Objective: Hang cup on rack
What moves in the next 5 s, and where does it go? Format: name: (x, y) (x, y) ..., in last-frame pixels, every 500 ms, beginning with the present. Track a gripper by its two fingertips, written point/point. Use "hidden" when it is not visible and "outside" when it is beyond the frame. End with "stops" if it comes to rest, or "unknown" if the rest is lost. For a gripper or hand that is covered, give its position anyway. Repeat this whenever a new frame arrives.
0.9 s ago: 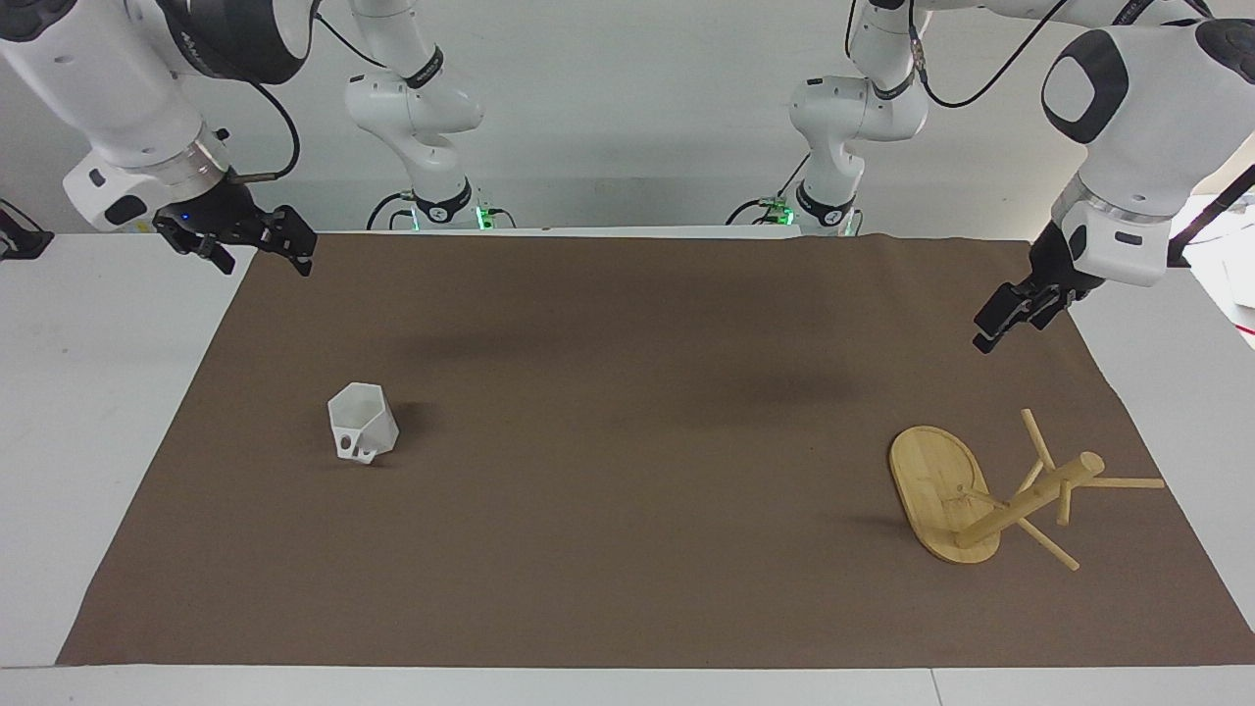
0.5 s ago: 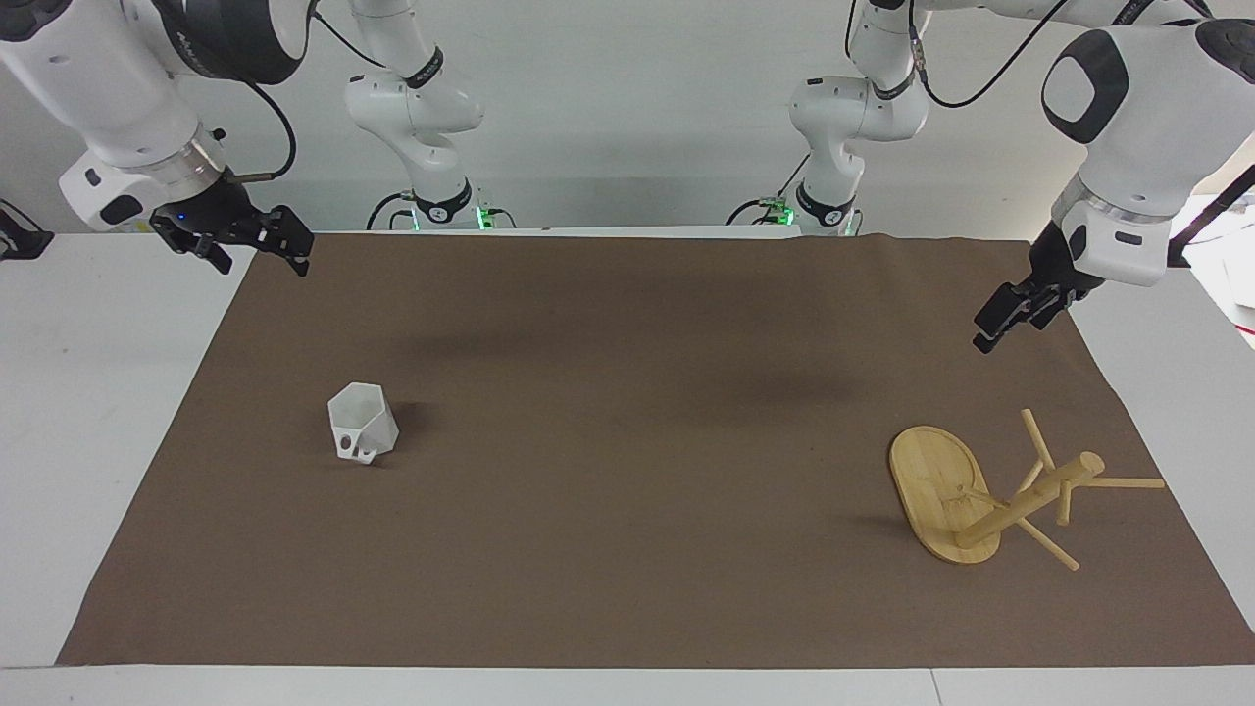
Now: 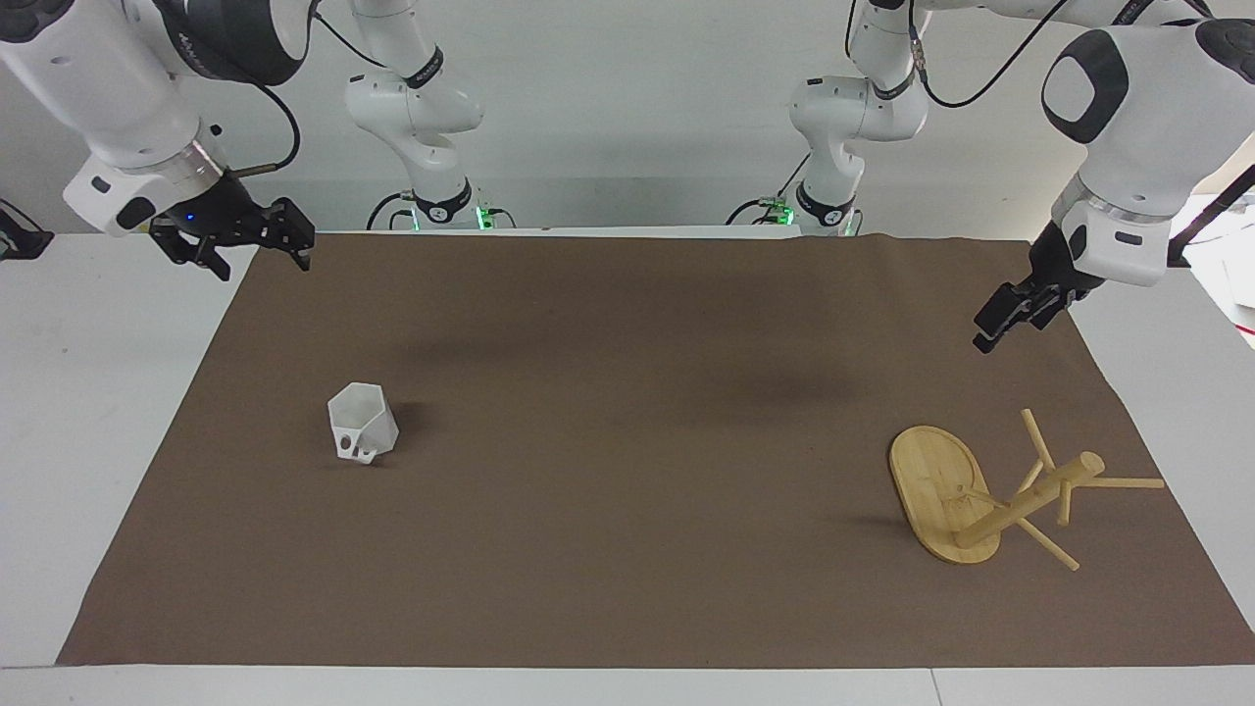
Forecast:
white faceted cup: (363, 422) (363, 422) (363, 422) (363, 422) (363, 422) (363, 422) (364, 421) (374, 417) (461, 405) (598, 402) (624, 395)
robot's left gripper: (987, 346)/(1038, 323) (987, 346)/(1038, 323) (987, 346)/(1038, 323) (987, 346)/(1038, 323) (987, 346)/(1038, 323) (987, 346)/(1038, 323) (987, 346)/(1038, 323) (982, 346)/(1034, 325) (948, 352)/(1006, 336) (754, 349)/(816, 339) (693, 369)/(753, 353)
robot's right gripper: (228, 275)/(303, 265) (225, 349)/(280, 298) (252, 408)/(279, 353) (303, 438)/(324, 388) (337, 449)/(354, 399) (352, 453)/(368, 402) (375, 450)/(389, 401) (391, 445)/(401, 406) (478, 437)/(483, 392) (611, 436)/(615, 390) (652, 420)/(658, 374)

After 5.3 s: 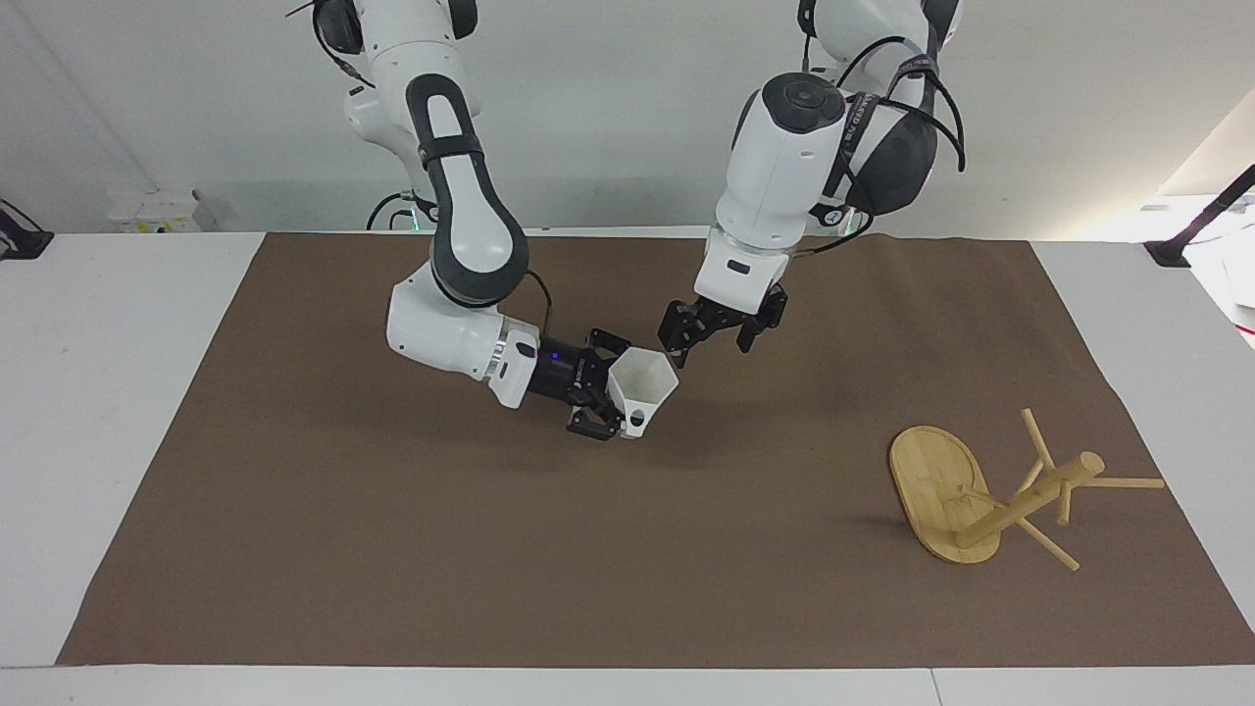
white faceted cup: (641, 390) (641, 390) (641, 392) (643, 398) (676, 415) (766, 430) (869, 443) (900, 466) (923, 481) (941, 487) (957, 505)
robot's left gripper: (681, 364)/(741, 349) (648, 370)/(706, 357) (656, 383)/(677, 377) (663, 386)/(665, 385) (688, 398)/(690, 397) (842, 415)/(843, 414) (878, 418)/(878, 417) (906, 440)/(906, 440) (929, 455)/(929, 454) (943, 461)/(943, 460) (947, 462)/(947, 460)
robot's right gripper: (648, 424)/(655, 378) (646, 425)/(654, 380) (646, 426)/(654, 380) (642, 431)/(651, 378) (613, 428)/(627, 370) (437, 417)/(455, 362) (305, 413)/(351, 358) (220, 336)/(291, 302) (212, 255)/(283, 251) (217, 233)/(290, 238) (223, 237)/(295, 242)

